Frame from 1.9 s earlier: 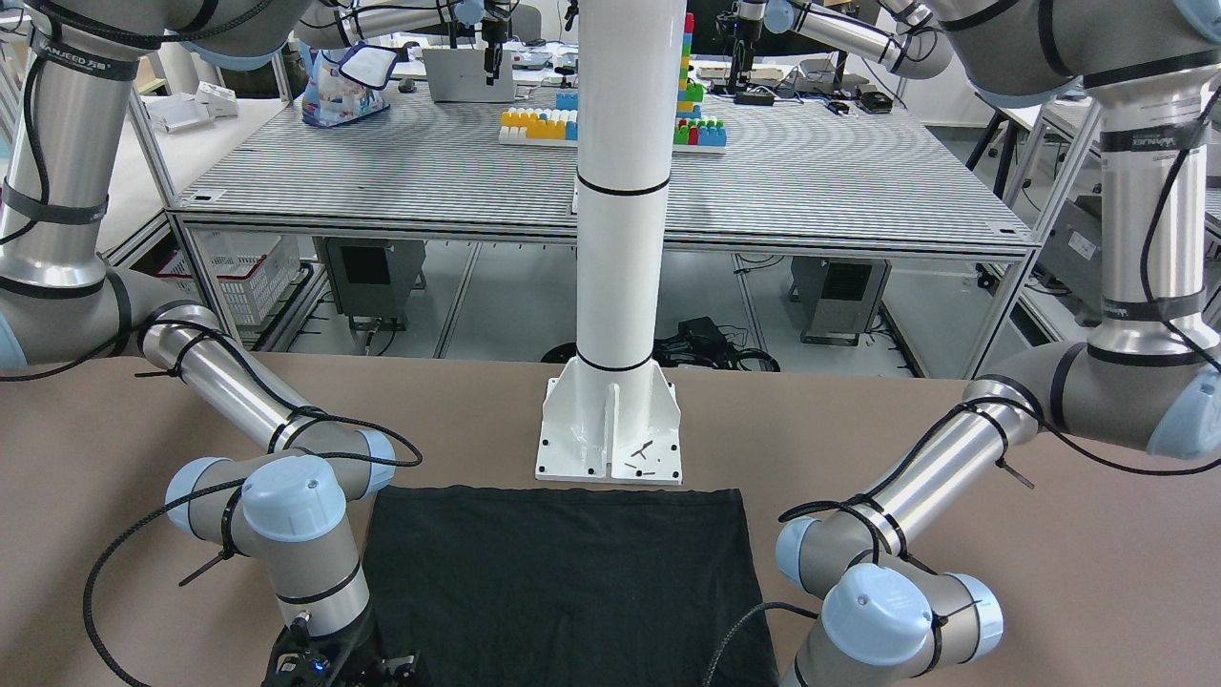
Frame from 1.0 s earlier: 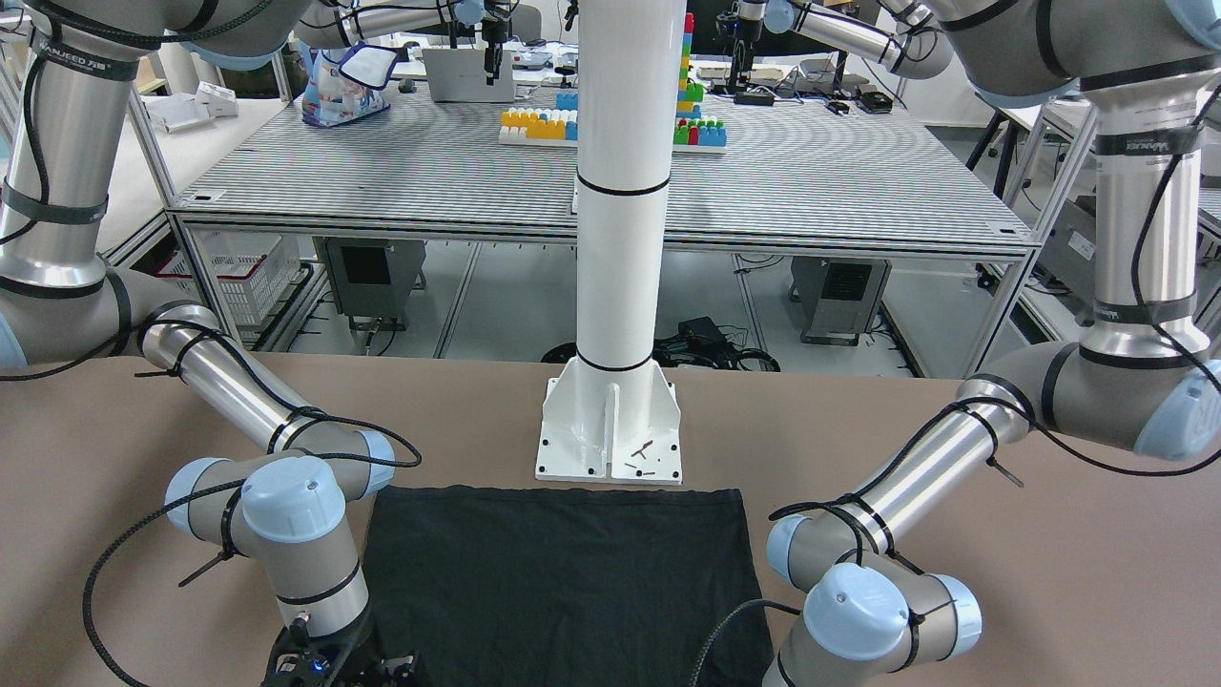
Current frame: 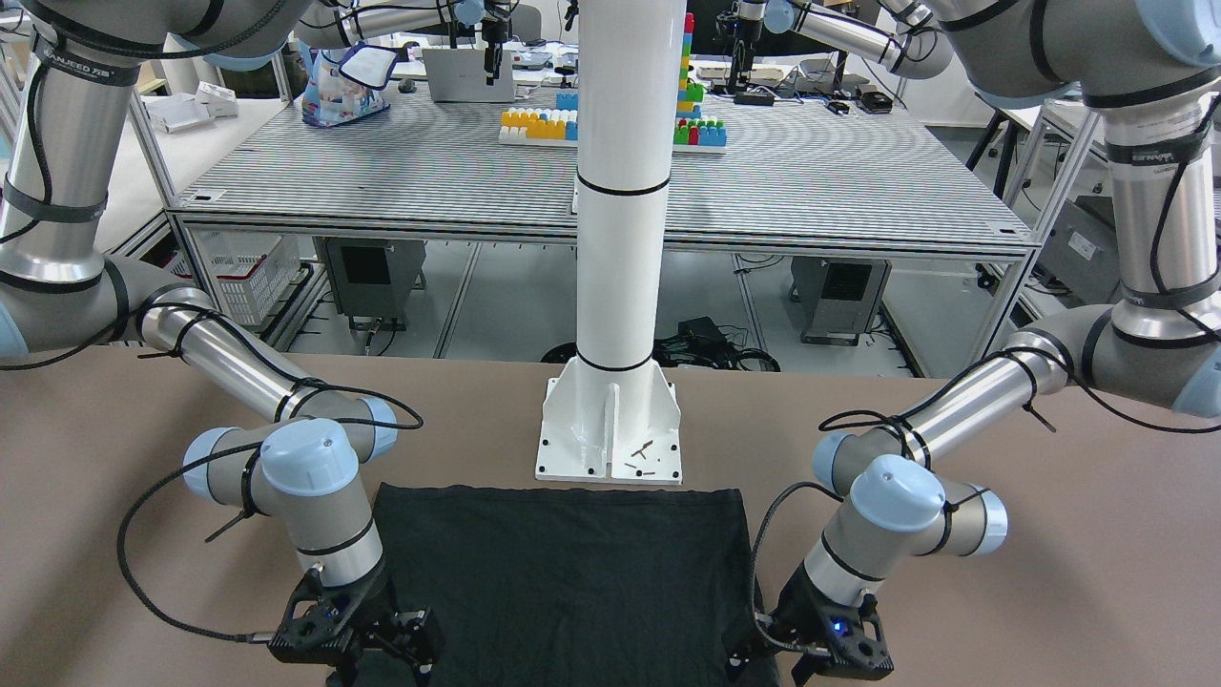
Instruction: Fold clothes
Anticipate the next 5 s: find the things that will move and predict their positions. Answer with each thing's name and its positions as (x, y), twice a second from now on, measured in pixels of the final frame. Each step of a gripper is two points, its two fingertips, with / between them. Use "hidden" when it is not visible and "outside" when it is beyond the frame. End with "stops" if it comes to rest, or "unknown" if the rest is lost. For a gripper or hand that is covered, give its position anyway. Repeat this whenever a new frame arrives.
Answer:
left gripper: (351, 685)/(424, 683) (365, 599)/(420, 604) (376, 517)/(414, 528) (366, 485)/(399, 492) (377, 489)/(388, 491) (385, 484)/(391, 484) (391, 477)/(397, 477) (392, 477)/(398, 477) (393, 477)/(399, 477) (396, 462)/(402, 462) (400, 445)/(406, 445)
right gripper: (733, 677)/(797, 685) (732, 641)/(792, 654) (730, 609)/(787, 626) (722, 607)/(781, 626) (724, 608)/(782, 626) (722, 559)/(775, 574) (720, 507)/(764, 519) (723, 499)/(755, 507) (727, 491)/(745, 495) (738, 487)/(751, 490) (749, 482)/(759, 485)

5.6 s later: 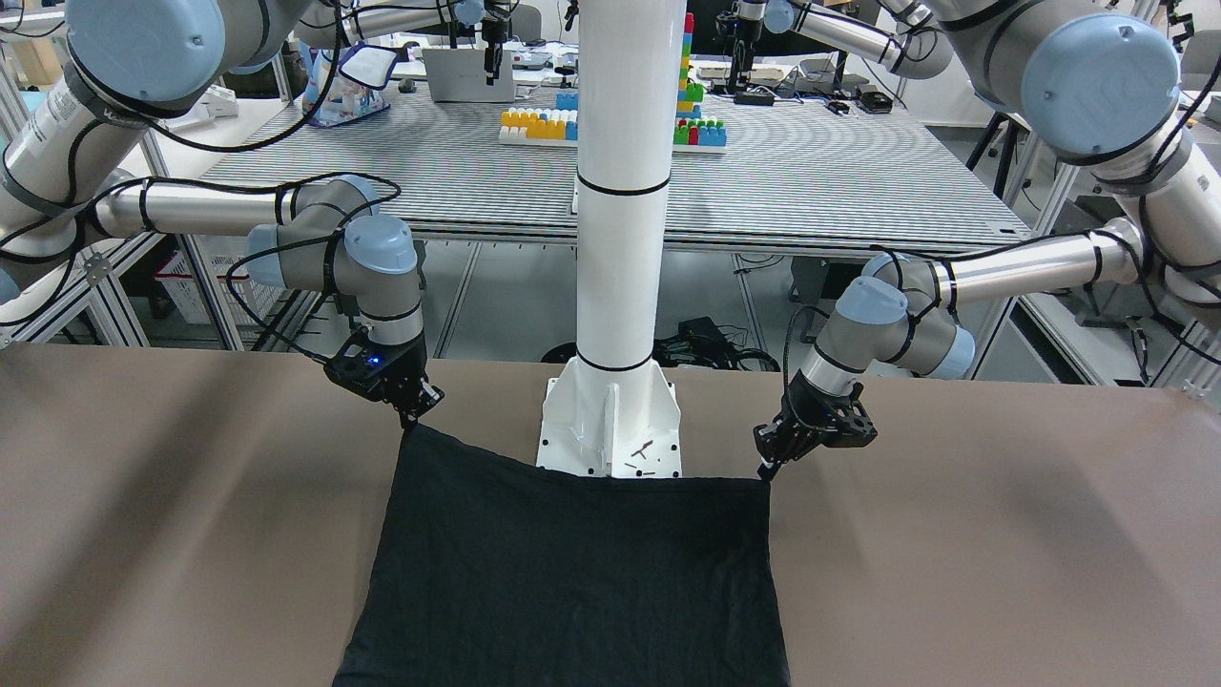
black shirt: (565, 580) (562, 600) (559, 620) (555, 640) (539, 657) (544, 669) (553, 676) stops
left gripper: (404, 426)/(410, 426) (376, 473)/(382, 472) (347, 520)/(354, 519) (315, 574)/(323, 572) (263, 660)/(274, 660) outside outside outside outside outside outside
right gripper: (763, 477)/(769, 479) (764, 523)/(770, 525) (764, 569)/(772, 571) (771, 616)/(779, 618) (812, 668)/(820, 670) outside outside outside outside outside outside

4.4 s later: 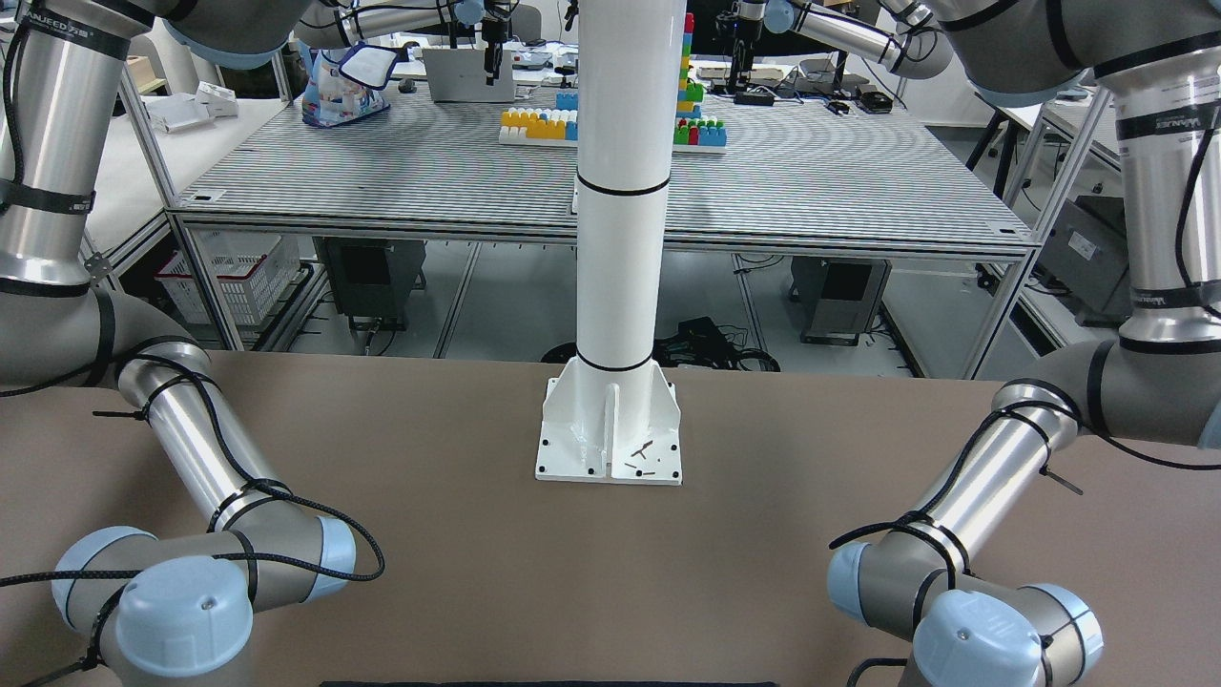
black shirt: (549, 683) (549, 683) (549, 683) (549, 683) (549, 683) (500, 624) (520, 596) (528, 584) stops
left gripper: outside outside outside outside (330, 685)/(340, 683) (441, 507)/(446, 504) (489, 423)/(497, 427) (486, 420)/(505, 427) (445, 477)/(479, 483) (420, 500)/(462, 508) (403, 506)/(448, 517)

